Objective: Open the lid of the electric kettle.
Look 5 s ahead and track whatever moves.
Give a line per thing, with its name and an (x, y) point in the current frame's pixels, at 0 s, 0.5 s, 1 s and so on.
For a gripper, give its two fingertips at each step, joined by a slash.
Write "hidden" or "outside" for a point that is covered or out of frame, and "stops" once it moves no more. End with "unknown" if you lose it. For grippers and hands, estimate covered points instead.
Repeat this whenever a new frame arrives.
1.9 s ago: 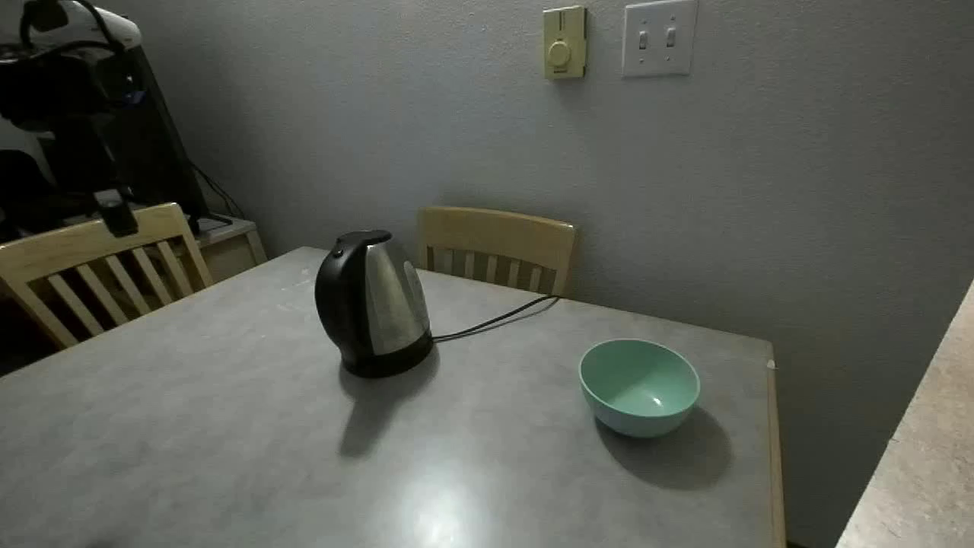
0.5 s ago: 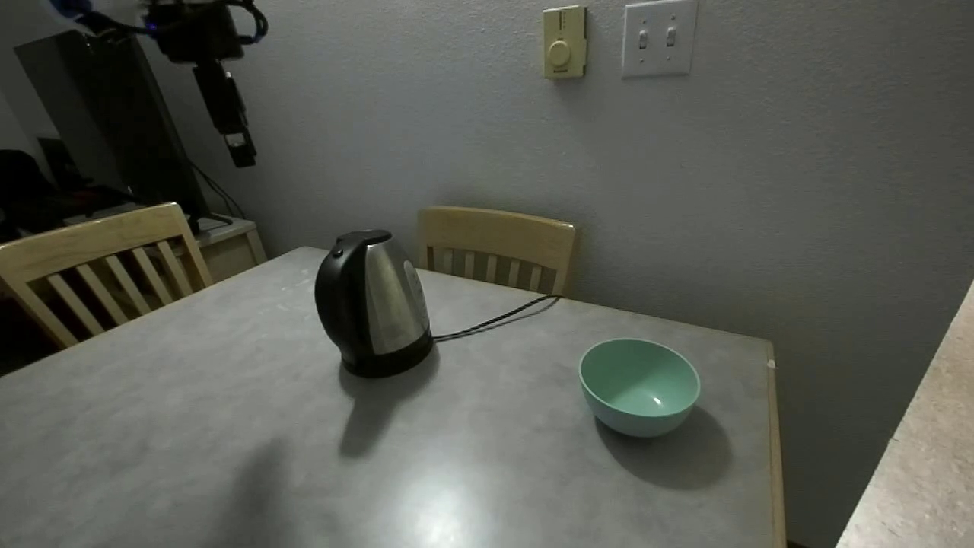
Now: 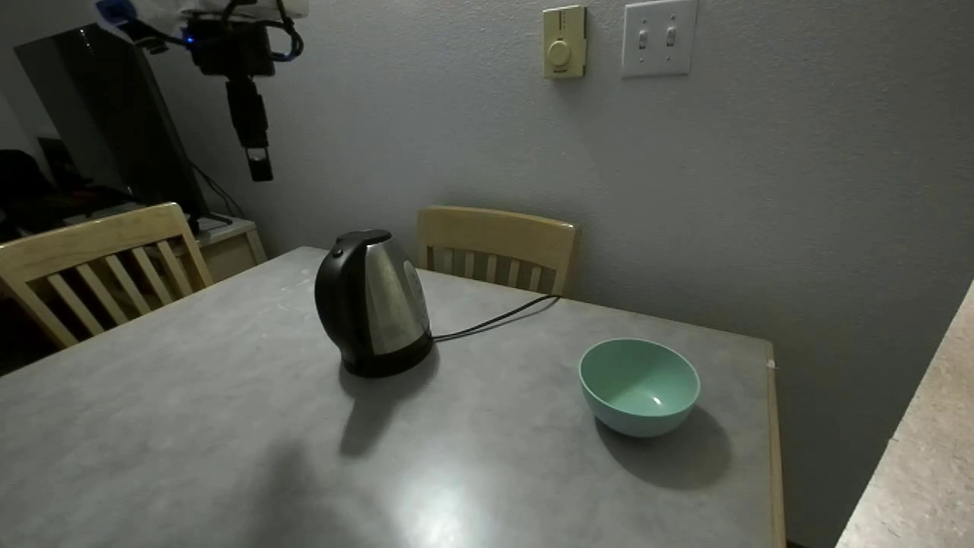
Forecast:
gripper: (266, 180)/(263, 171) (246, 181)/(239, 179) (294, 177)/(257, 183) (331, 195)/(309, 195) (339, 212)/(338, 212) (338, 229)/(337, 229) (330, 248)/(329, 247) (315, 265)/(315, 264) (304, 292)/(304, 292) (299, 257)/(299, 257) (351, 198)/(350, 198)

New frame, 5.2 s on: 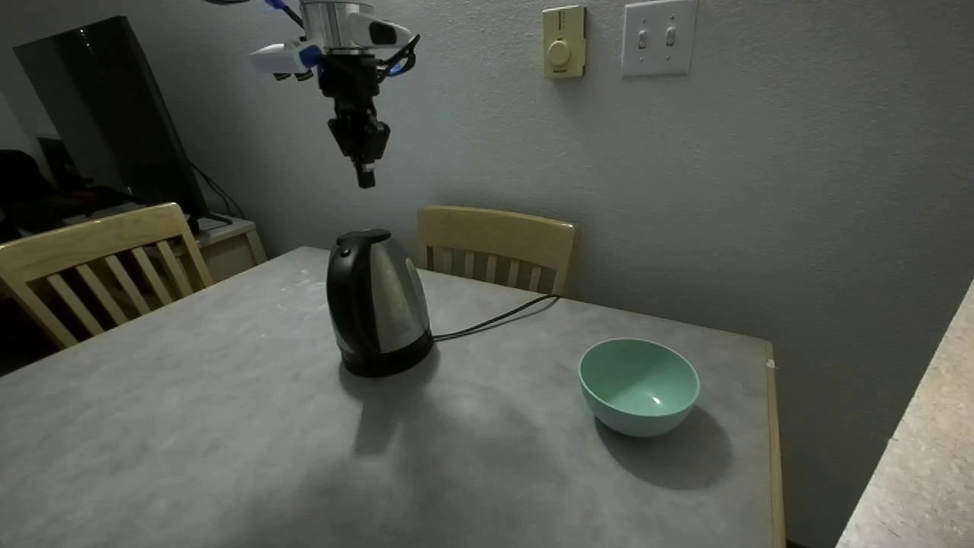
gripper: (370, 187)/(370, 187) (389, 182)/(389, 181) (360, 194)/(360, 194) (355, 221)/(355, 221) (348, 254)/(348, 253) (341, 257)/(341, 257) (345, 257)/(345, 257) (349, 255)/(349, 255) (358, 241)/(358, 241) (356, 193)/(356, 193) (354, 161)/(354, 162)

